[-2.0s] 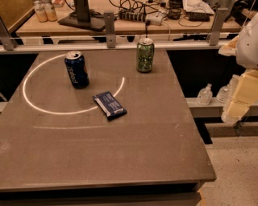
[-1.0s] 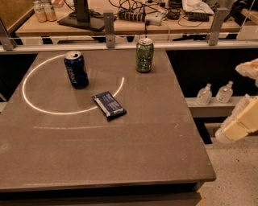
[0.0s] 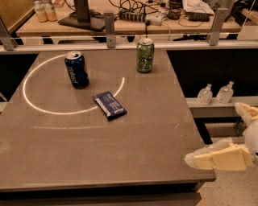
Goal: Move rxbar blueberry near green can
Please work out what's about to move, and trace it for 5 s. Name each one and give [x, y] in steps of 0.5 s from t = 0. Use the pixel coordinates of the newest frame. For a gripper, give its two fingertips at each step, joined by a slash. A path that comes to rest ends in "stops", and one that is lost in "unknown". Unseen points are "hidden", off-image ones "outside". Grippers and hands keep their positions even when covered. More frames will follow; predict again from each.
robot gripper: [187, 159]/[237, 105] [176, 155]/[228, 106] [166, 161]/[221, 111] [138, 168]/[199, 121] [113, 161]/[176, 118] [96, 152]/[158, 113] [95, 147]/[157, 108] [93, 136]/[154, 101] [92, 128]/[151, 95] [91, 124]/[147, 93] [90, 124]/[145, 96]

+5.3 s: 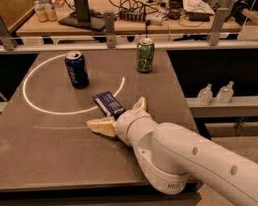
dark blue rxbar blueberry bar: [110, 106] [110, 106] [110, 106] [111, 103] [112, 100] [120, 83] [129, 76] [140, 74] [145, 75] [146, 80] [147, 84]
robot gripper: [88, 124]/[143, 98] [88, 122]/[137, 99] [94, 115]/[126, 100] [99, 110]/[125, 98] [104, 105]/[123, 97] [112, 88]/[131, 81] [121, 81]/[140, 73] [132, 78]/[150, 72] [136, 78]/[154, 72] [133, 79]/[158, 70] [127, 79]/[175, 64]

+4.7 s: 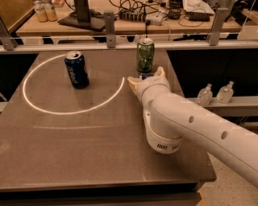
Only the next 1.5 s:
robot gripper: [129, 79]/[160, 68] [127, 79]/[182, 62] [143, 86]/[212, 65] [160, 92]/[235, 70]

